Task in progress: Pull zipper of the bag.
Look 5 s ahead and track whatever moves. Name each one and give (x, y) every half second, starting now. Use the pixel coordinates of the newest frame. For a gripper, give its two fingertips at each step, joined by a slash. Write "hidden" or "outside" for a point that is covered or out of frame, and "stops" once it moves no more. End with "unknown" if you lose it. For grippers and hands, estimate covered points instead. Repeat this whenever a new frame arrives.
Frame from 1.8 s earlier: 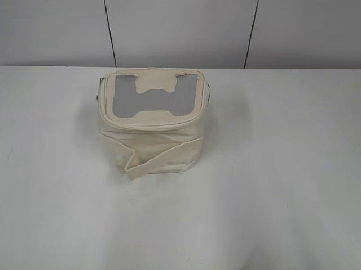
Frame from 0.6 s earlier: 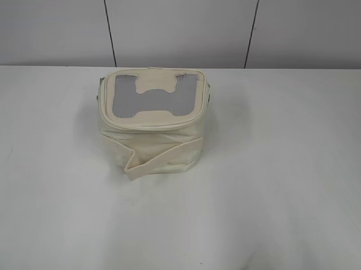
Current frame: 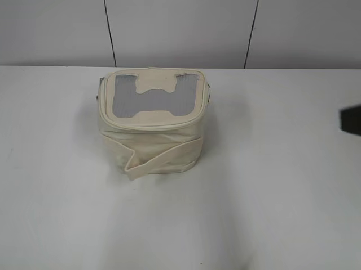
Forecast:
metal ring zipper pull: (99, 92) (99, 92) (99, 92) (99, 92) (99, 92) (99, 92) (99, 92) (100, 90) (101, 89) (99, 88) (92, 88)
robot's left gripper: outside outside outside outside (32, 46)/(42, 45) (74, 84)/(87, 96) (87, 93)/(101, 105) (93, 95)/(105, 105) (101, 91)/(107, 96) (104, 101)/(104, 101) (84, 105)/(84, 105)
robot's right gripper: (351, 123)/outside (193, 27)/(204, 22) (130, 60)/(140, 54) (135, 74)/(141, 70) (138, 74)/(139, 74) stops

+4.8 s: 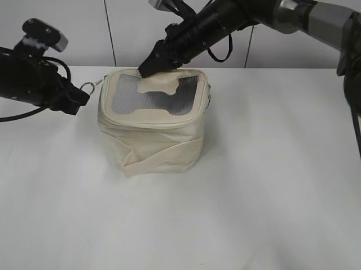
metal ring zipper pull: (92, 86) (94, 91) (95, 96) (97, 100) (98, 97) (97, 94) (90, 95) (92, 97) (97, 95) stops
robot's left gripper: (89, 99)/(89, 99) (74, 122)/(75, 122) (63, 134)/(66, 136) (77, 104)/(94, 113) (87, 99)/(102, 106) (101, 105)/(102, 106) (87, 101)/(87, 101) (72, 124)/(72, 124) (67, 119)/(77, 126) (87, 93)/(103, 103) (97, 99)/(103, 103)

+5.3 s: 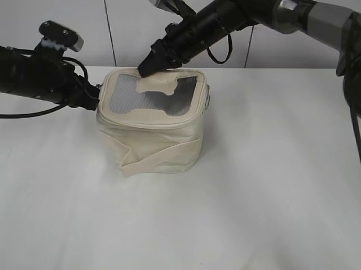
metal ring zipper pull: (96, 92) (89, 97) (86, 113) (107, 135) (126, 145) (140, 147) (151, 146) (162, 145) (165, 145) (168, 144) (170, 143)
robot's left gripper: (101, 95)/(102, 95) (85, 102)/(85, 102) (80, 124)/(80, 124) (106, 145)/(107, 146) (136, 162)/(137, 162) (184, 158)/(185, 159) (158, 146)/(172, 158) (146, 45)/(156, 50) (168, 58)/(176, 66) (169, 80)/(170, 82) (171, 80)/(172, 81)
robot's right gripper: (139, 74)/(140, 73) (139, 73)/(140, 73) (135, 75)/(136, 75) (137, 75)/(139, 76) (139, 76)/(140, 77) (138, 76)/(140, 76) (162, 64)/(172, 67) (234, 74)/(241, 78) (230, 101)/(245, 104) (208, 111)/(223, 105) (206, 116)/(220, 109)

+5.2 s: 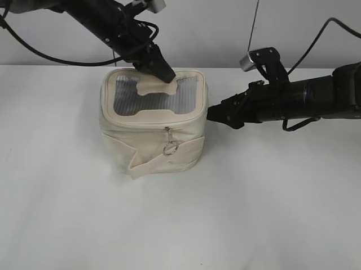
metal ring zipper pull: (170, 143) (170, 143) (170, 143) (170, 143) (170, 143) (170, 143) (171, 142) (173, 141) (175, 141) (173, 139) (154, 143)
metal ring zipper pull: (207, 98) (207, 98) (206, 99) (205, 99) (206, 99) (206, 100) (206, 100) (208, 104) (210, 118) (199, 136) (164, 143)
robot's left gripper: (172, 80)/(173, 81) (172, 80)/(173, 81) (172, 80)/(173, 81) (172, 80)/(173, 81) (172, 80)/(173, 81) (172, 80)/(173, 81) (172, 80)/(173, 81) (172, 79)/(173, 80) (172, 79)/(173, 79) (173, 77)/(174, 78) (174, 74)/(178, 75)
robot's right gripper: (205, 114)/(219, 107) (205, 109)/(219, 102) (200, 111)/(213, 104) (197, 100)/(199, 99) (205, 121)/(205, 121) (206, 124)/(209, 123) (197, 103)/(211, 98) (199, 104)/(199, 104) (211, 126)/(211, 126) (193, 143)/(194, 142) (157, 158)/(163, 157)

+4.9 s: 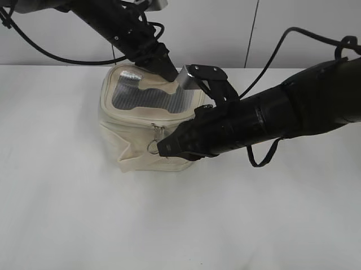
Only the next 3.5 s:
robot's left gripper: (174, 77)/(176, 78) (170, 37)/(176, 37) (48, 7)/(59, 8) outside stops
robot's right gripper: (156, 153)/(157, 153) (220, 165)/(239, 161) outside outside stops

